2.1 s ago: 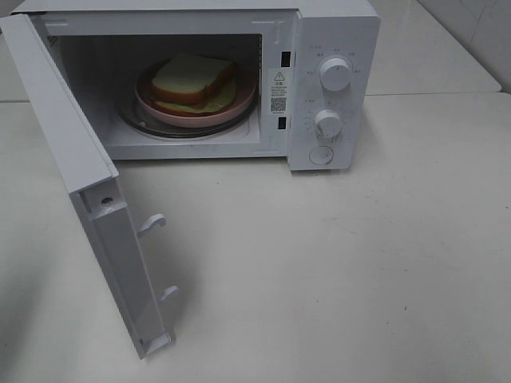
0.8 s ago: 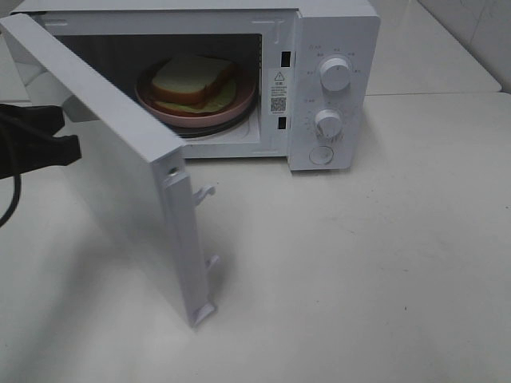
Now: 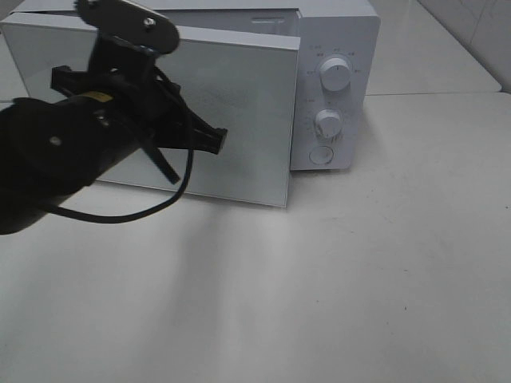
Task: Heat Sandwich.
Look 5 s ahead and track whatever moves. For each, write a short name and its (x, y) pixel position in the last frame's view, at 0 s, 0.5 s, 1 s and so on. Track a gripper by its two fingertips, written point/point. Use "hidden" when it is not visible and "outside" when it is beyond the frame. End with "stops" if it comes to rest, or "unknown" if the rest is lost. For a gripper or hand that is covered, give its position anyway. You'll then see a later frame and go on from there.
white microwave door: (159, 111) (161, 101) (161, 101) (161, 99) stops
left gripper: (177, 93)/(180, 98) (219, 105)/(223, 109) (234, 109)/(238, 113) (229, 105)/(233, 110) (224, 103)/(228, 108) (218, 101)/(222, 106) (222, 88)/(225, 94) (228, 73)/(231, 79) (244, 47)/(242, 62) (156, 71)/(150, 89) outside

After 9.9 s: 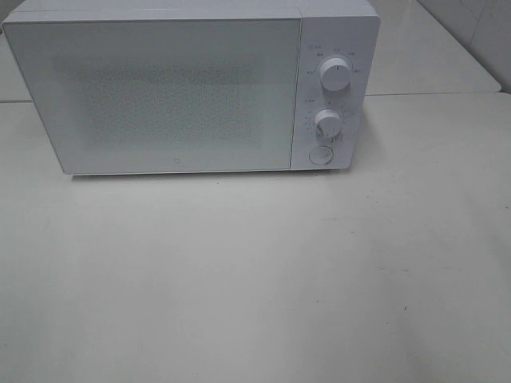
right gripper: outside outside (308, 37)/(317, 28) (282, 78)/(290, 71) (269, 109)/(279, 106) (285, 123)/(310, 121) (299, 131)/(339, 129) (300, 123)/(344, 122) (306, 123)/(342, 123) (312, 123)/(339, 123) (314, 121)/(337, 126)

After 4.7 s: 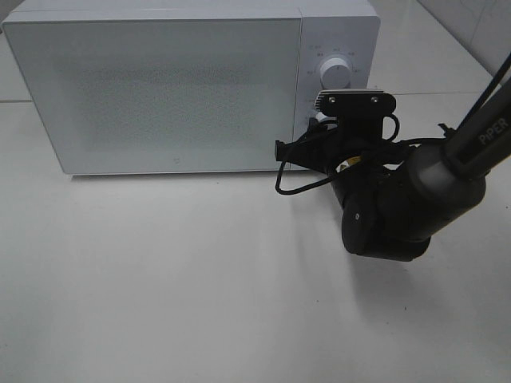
right gripper: (314, 124)/(338, 123) (314, 120)/(337, 128) (323, 114)/(331, 133) (325, 109)/(324, 139) (323, 105)/(319, 146) (321, 101)/(314, 152) (307, 94)/(305, 123) (290, 86)/(295, 85) (282, 149)/(287, 139) (355, 171)/(353, 159) (466, 173)/(460, 161)

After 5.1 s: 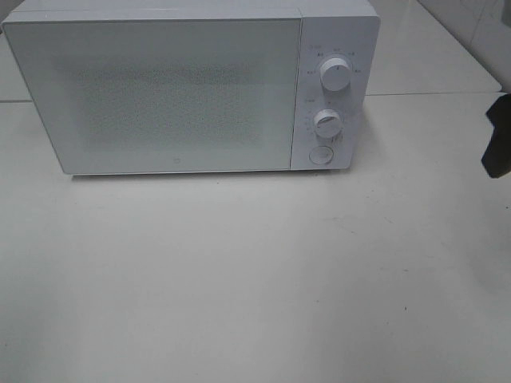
right gripper: (489, 173)/(483, 160) outside outside outside outside outside outside outside outside (427, 75)/(435, 60) (375, 108)/(382, 103)

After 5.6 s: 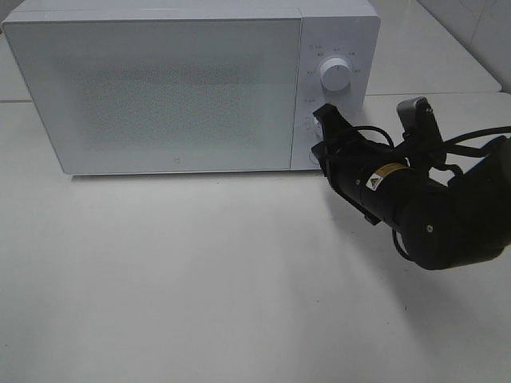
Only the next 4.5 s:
white microwave door: (161, 96) (161, 96) (161, 96) (161, 103) (161, 109) (130, 155) (95, 180) stops
right gripper: (314, 148)/(318, 154) (317, 151)/(319, 157) (319, 152)/(319, 157) (319, 151)/(320, 156) (319, 150)/(320, 156) (319, 150)/(320, 156) (323, 148)/(324, 154) (340, 139)/(342, 146) (358, 132)/(362, 140) (345, 160)/(346, 153)

